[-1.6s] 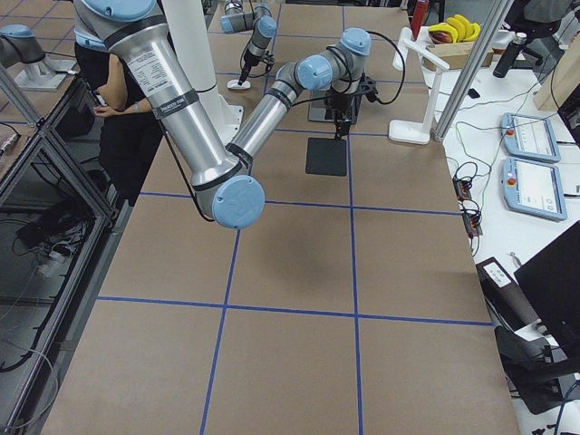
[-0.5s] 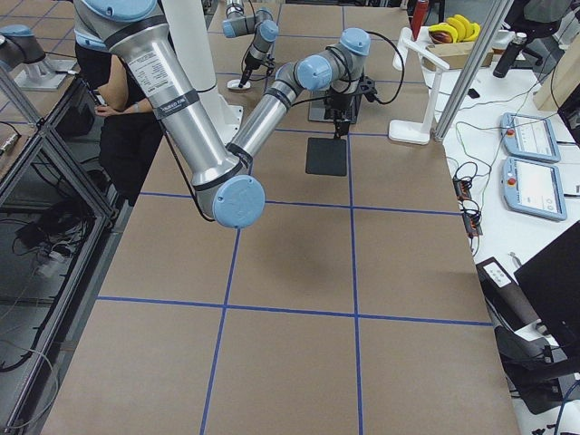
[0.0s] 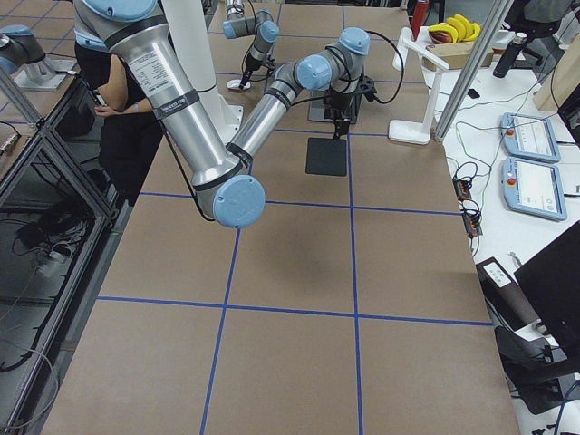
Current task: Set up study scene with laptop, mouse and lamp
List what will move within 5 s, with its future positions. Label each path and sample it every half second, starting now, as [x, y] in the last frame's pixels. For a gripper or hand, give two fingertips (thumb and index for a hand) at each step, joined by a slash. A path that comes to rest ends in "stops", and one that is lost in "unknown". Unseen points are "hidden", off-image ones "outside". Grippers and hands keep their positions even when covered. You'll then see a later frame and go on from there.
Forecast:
white computer mouse: [238, 85] [238, 85] [238, 85] [238, 85] [239, 85] [240, 84] [255, 79] hidden hidden hidden hidden
robot's left gripper: [242, 79]/[239, 87] [241, 80]/[238, 87] [241, 80]/[238, 87] [241, 81]/[238, 88] [241, 81]/[238, 88] [245, 78]/[243, 84] [260, 73]/[259, 79] [281, 67]/[280, 72] [297, 72]/[296, 77] [308, 85]/[308, 90] [317, 103]/[317, 109]
robot's right gripper: [326, 120]/[335, 138] [326, 120]/[335, 138] [326, 120]/[335, 138] [326, 120]/[336, 139] [326, 120]/[336, 139] [325, 120]/[335, 139] [326, 122]/[335, 141] [327, 129]/[335, 149] [331, 138]/[337, 159] [331, 154]/[335, 176] [330, 162]/[333, 186]

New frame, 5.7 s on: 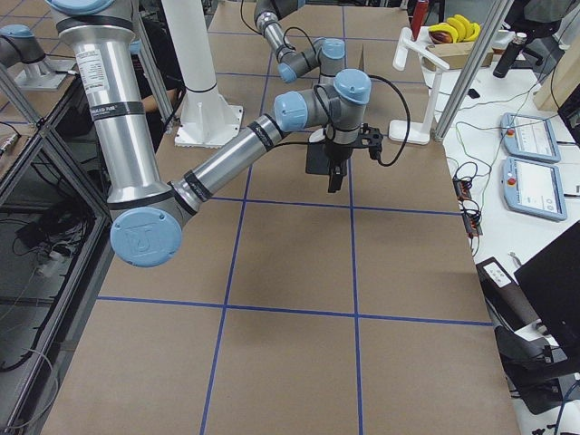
robot's left gripper: [322, 129]/[323, 135] [324, 132]/[325, 139] [327, 132]/[327, 139] [328, 132]/[328, 139] [328, 131]/[328, 139] [328, 131]/[328, 139] [324, 122]/[325, 133] [316, 95]/[314, 106] [321, 65]/[318, 75] [336, 29]/[330, 36] outside/[331, 6]
robot's right gripper: [330, 167]/[331, 191] [330, 170]/[331, 194] [330, 169]/[331, 193] [331, 168]/[331, 192] [331, 167]/[332, 192] [334, 168]/[334, 193] [348, 166]/[347, 192] [348, 185]/[345, 210] [330, 210]/[328, 236] [317, 235]/[316, 263] [314, 251]/[312, 280]

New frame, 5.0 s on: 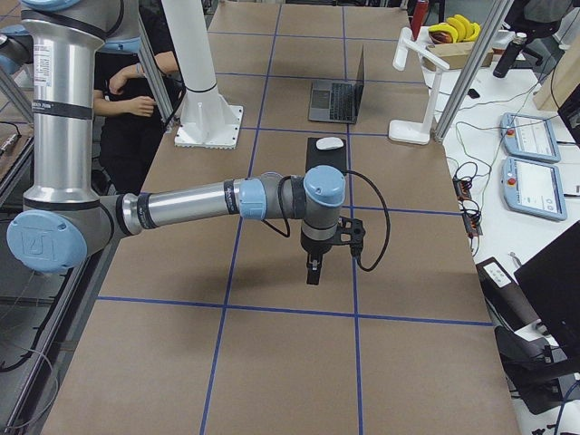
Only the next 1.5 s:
hand on the left: [149, 98]/[155, 103] [153, 126]/[158, 133] [155, 126]/[160, 134] [158, 125]/[162, 132]
hand on the right: [110, 84]/[112, 92] [100, 109]/[96, 117] [100, 112]/[94, 120] [101, 113]/[93, 122]
robot's left gripper: outside/[332, 6] outside outside outside

